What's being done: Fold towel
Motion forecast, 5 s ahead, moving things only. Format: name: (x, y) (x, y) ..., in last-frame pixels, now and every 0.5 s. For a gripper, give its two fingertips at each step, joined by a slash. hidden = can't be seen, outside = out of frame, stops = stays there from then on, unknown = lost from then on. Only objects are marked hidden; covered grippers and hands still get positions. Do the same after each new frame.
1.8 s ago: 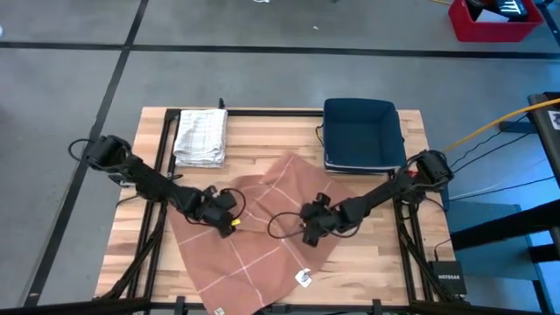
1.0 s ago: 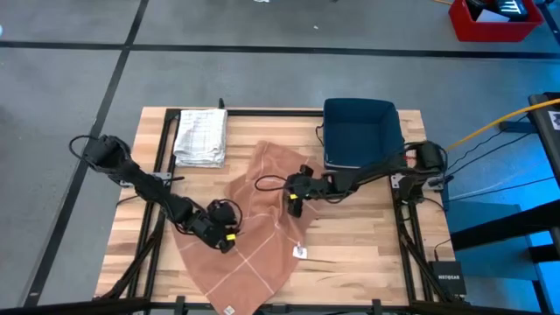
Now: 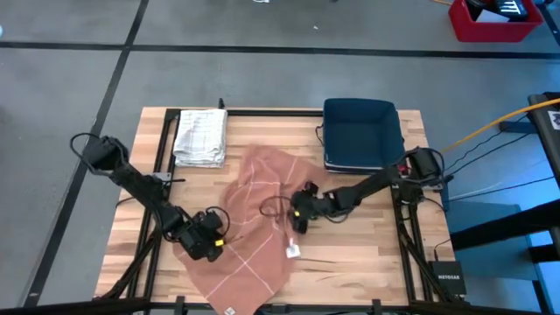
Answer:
salmon checked towel: (252, 227) (250, 218) (252, 214) (253, 209) (256, 206) (264, 206) stops
robot's left gripper: (220, 238)/(224, 244) (230, 234)/(234, 240) (226, 227)/(229, 233) (213, 234)/(218, 240) (220, 230)/(224, 235) (221, 242)/(225, 247) (229, 238)/(232, 245) (243, 234)/(244, 249) (208, 268)/(205, 282) (204, 268)/(203, 281) (205, 265)/(203, 278)
robot's right gripper: (291, 214)/(295, 202) (282, 182)/(288, 172) (291, 201)/(294, 188) (290, 222)/(293, 209) (292, 186)/(295, 173) (307, 197)/(309, 184) (303, 227)/(304, 212) (296, 246)/(295, 230) (301, 283)/(296, 263) (304, 290)/(299, 273) (300, 291)/(296, 275)

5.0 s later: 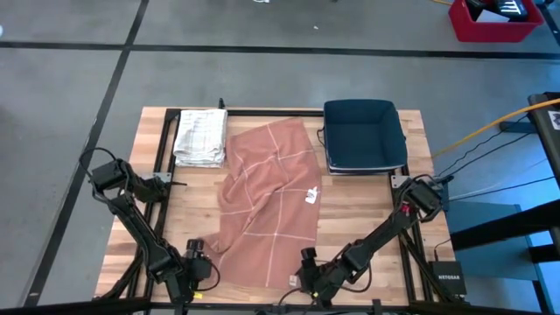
salmon checked towel: (263, 208) (263, 207) (263, 207) (266, 204) (263, 208) (261, 216) (260, 223) (260, 224) (261, 214) (260, 196) (261, 176)
robot's left gripper: (205, 265)/(203, 278) (206, 265)/(204, 276) (207, 269)/(207, 269) (214, 269)/(214, 269) (212, 285)/(212, 285) (206, 302)/(206, 302) outside outside (213, 270)/(213, 270) (215, 200)/(215, 200) (210, 157)/(210, 157)
robot's right gripper: (300, 291)/(296, 275) (300, 284)/(298, 269) (302, 271)/(302, 270) (307, 261)/(307, 260) (308, 266)/(308, 266) (309, 273)/(309, 273) (312, 279)/(312, 279) (313, 277)/(313, 277) (315, 236)/(315, 236) (312, 176)/(312, 176) (319, 136)/(319, 136)

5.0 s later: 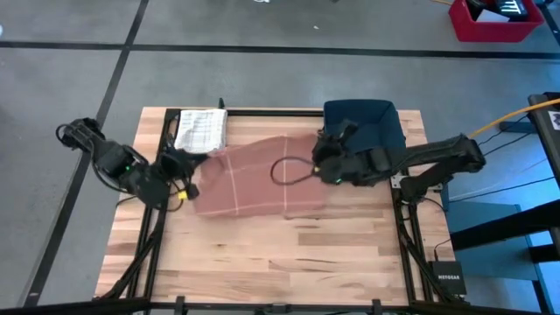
salmon checked towel: (261, 176) (255, 145) (293, 119) (313, 126) (310, 142) (306, 143) (306, 143) (306, 143) (306, 143) (290, 154) (265, 151)
robot's left gripper: (210, 157)/(210, 157) (192, 118)/(192, 118) (156, 77)/(156, 77) (182, 108)/(182, 108) (230, 174)/(230, 174) (252, 190)/(254, 196) (277, 188)/(282, 197) (296, 178)/(301, 186) (302, 172)/(302, 173) (269, 189)/(269, 190) (216, 157)/(216, 157)
robot's right gripper: (319, 136)/(319, 136) (322, 98)/(322, 98) (354, 42)/(354, 42) (350, 54)/(351, 54) (309, 115)/(309, 115) (284, 145)/(284, 144) (282, 141)/(282, 141) (282, 141)/(282, 141) (282, 141)/(282, 140) (298, 138)/(298, 138) (313, 119)/(313, 118)

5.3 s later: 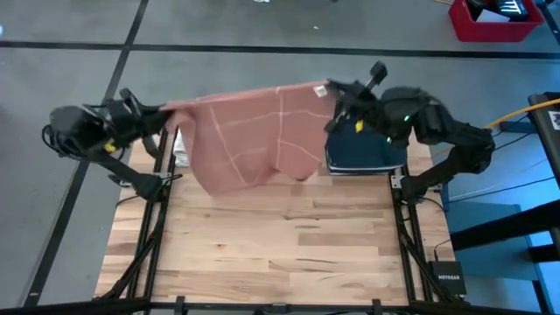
salmon checked towel: (255, 136) (257, 118) (259, 99) (261, 81) (262, 122) (267, 160) (271, 191) (272, 212) (273, 219) (274, 226) (275, 227)
robot's left gripper: (181, 109)/(181, 109) (168, 83)/(168, 83) (166, 62)/(166, 62) (157, 48)/(157, 48) (171, 72)/(171, 72) (214, 158)/(214, 158) (223, 222)/(223, 222) (220, 268)/(220, 268) (215, 286)/(216, 289) (227, 262)/(228, 273) (232, 191)/(238, 197)
robot's right gripper: (329, 80)/(329, 79) (338, 42)/(338, 42) (343, 18)/(343, 17) outside (347, 44)/(347, 44) (343, 142)/(343, 142) (333, 213)/(333, 212) (334, 256)/(334, 256) (336, 269)/(336, 264) (316, 252)/(317, 239) (297, 225)/(299, 213)

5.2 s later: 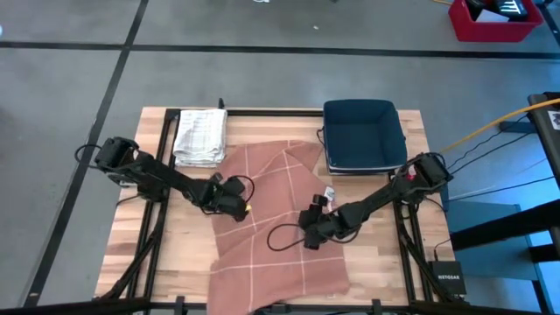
salmon checked towel: (275, 227) (285, 231) stops
robot's left gripper: (237, 191)/(241, 196) (255, 210)/(256, 216) (230, 172)/(234, 177) (227, 173)/(235, 179) (233, 176)/(237, 178) (258, 187)/(258, 188) (263, 208)/(265, 215) (255, 184)/(260, 189) (251, 195)/(256, 200) (257, 194)/(259, 196) (244, 162)/(245, 162)
robot's right gripper: (301, 226)/(303, 215) (321, 239)/(324, 229) (299, 220)/(306, 211) (293, 222)/(299, 212) (291, 225)/(296, 216) stops

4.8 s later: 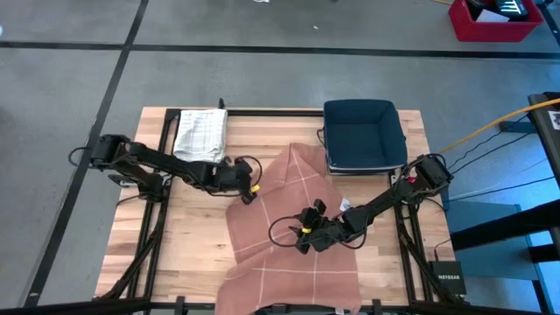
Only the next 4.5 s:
salmon checked towel: (290, 234) (287, 230) (286, 227) (286, 227) (285, 226) (285, 225) (285, 225) (284, 225) (281, 225) (278, 225)
robot's left gripper: (252, 180)/(252, 180) (231, 150)/(231, 150) (235, 152)/(240, 157) (246, 194)/(248, 203) (240, 196)/(243, 204) (236, 192)/(239, 199) (237, 193)/(240, 200) (237, 195)/(240, 203) (228, 203)/(230, 210) (223, 200)/(226, 207)
robot's right gripper: (289, 227)/(294, 217) (289, 228)/(294, 218) (289, 228)/(294, 218) (297, 237)/(300, 225) (335, 177)/(341, 165) (337, 170)/(339, 159) (350, 163)/(352, 154) (310, 180)/(312, 171) (314, 203)/(315, 194) (307, 190)/(309, 181)

